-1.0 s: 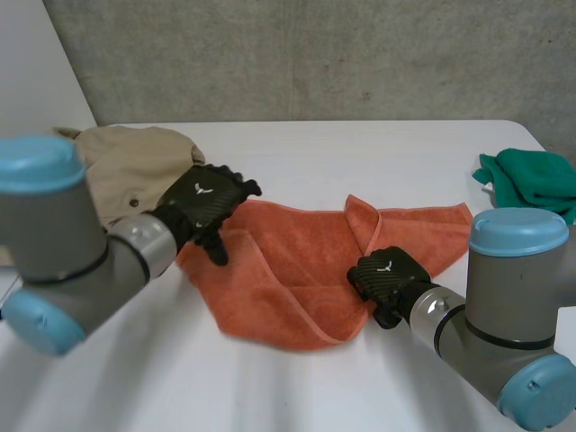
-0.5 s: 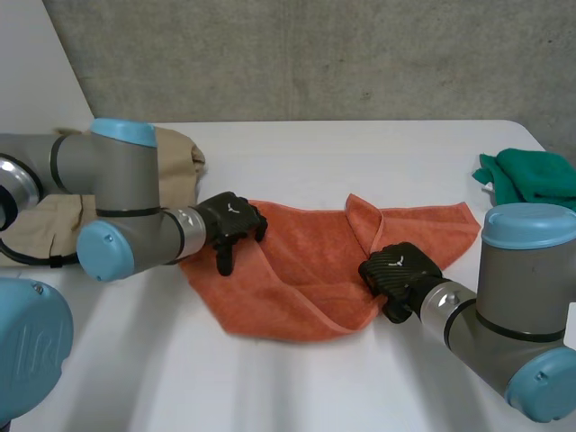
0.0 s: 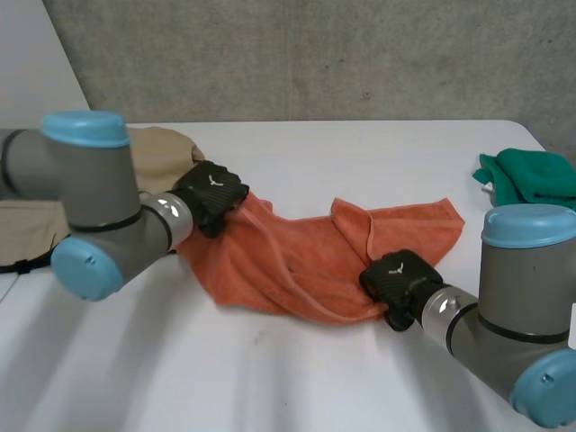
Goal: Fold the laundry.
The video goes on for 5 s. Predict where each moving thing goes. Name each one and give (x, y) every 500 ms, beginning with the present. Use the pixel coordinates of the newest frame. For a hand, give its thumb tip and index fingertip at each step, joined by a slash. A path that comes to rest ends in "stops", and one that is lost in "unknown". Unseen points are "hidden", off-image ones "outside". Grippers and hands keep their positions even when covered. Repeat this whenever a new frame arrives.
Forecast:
orange towel: (313, 257) (320, 270) (318, 273) (317, 272) (315, 252) (315, 202) (307, 154) (319, 181) (331, 212) (337, 229) (347, 256)
left black-gloved robot hand: (218, 230)/(236, 210) (207, 273)/(224, 253) (182, 272)/(196, 255) (168, 278)/(178, 262) (158, 234)/(166, 219) (147, 150)/(154, 137) (145, 125)/(149, 109) (161, 185)/(167, 166) (172, 213)/(178, 194) (170, 214)/(176, 196) (165, 226)/(175, 208)
right black-gloved robot hand: (390, 320)/(376, 300) (392, 334)/(377, 315) (407, 321)/(354, 278) (393, 236)/(341, 213) (418, 222)/(381, 206) (494, 151)/(475, 135) (516, 125)/(504, 105) (498, 212)/(485, 182) (492, 271)/(466, 235) (510, 263)/(481, 232) (538, 247)/(515, 226)

